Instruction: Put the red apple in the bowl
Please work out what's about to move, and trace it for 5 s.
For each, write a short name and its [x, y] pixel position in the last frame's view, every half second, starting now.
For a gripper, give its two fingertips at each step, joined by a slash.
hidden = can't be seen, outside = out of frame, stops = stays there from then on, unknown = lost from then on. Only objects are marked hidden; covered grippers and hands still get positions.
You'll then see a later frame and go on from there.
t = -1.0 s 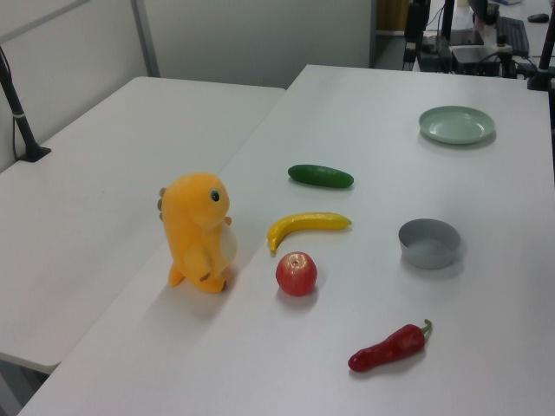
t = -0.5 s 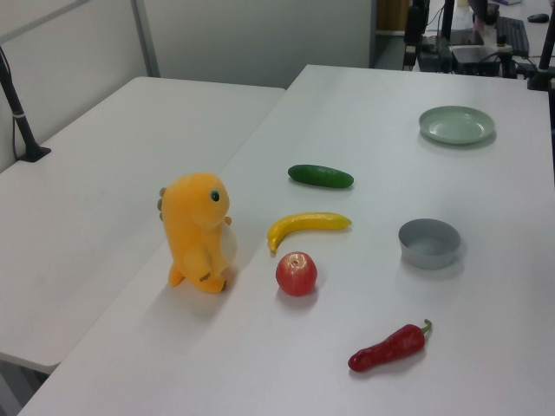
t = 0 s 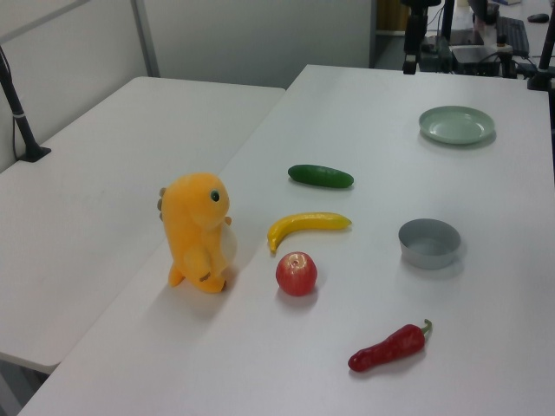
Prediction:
red apple: [297, 274] [297, 274] [297, 274] [297, 274] [297, 274] [296, 273] [296, 270] [296, 265] [294, 245] [307, 202] [361, 139]
gripper: [414, 64]/[410, 75] [390, 83]/[387, 96] [359, 110]/[353, 125] [329, 157]/[319, 178] [316, 209]/[304, 234] [313, 245]/[301, 274] [309, 252]/[298, 283] [305, 254]/[296, 280] [302, 250]/[293, 275] [317, 193]/[305, 215] [371, 129]/[358, 148]

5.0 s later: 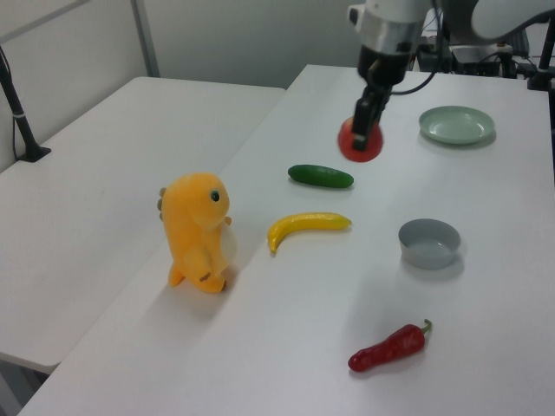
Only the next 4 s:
red apple: [360, 140] [416, 124] [441, 164] [436, 199] [430, 222] [430, 232] [427, 241] stops
gripper: [370, 130]/[358, 148] [423, 112]/[423, 130] [448, 153]/[454, 172] [437, 189]/[445, 209] [431, 211]/[438, 233] [432, 213]/[440, 239] [431, 202]/[437, 229] [424, 115]/[425, 137] [432, 55]/[425, 72]

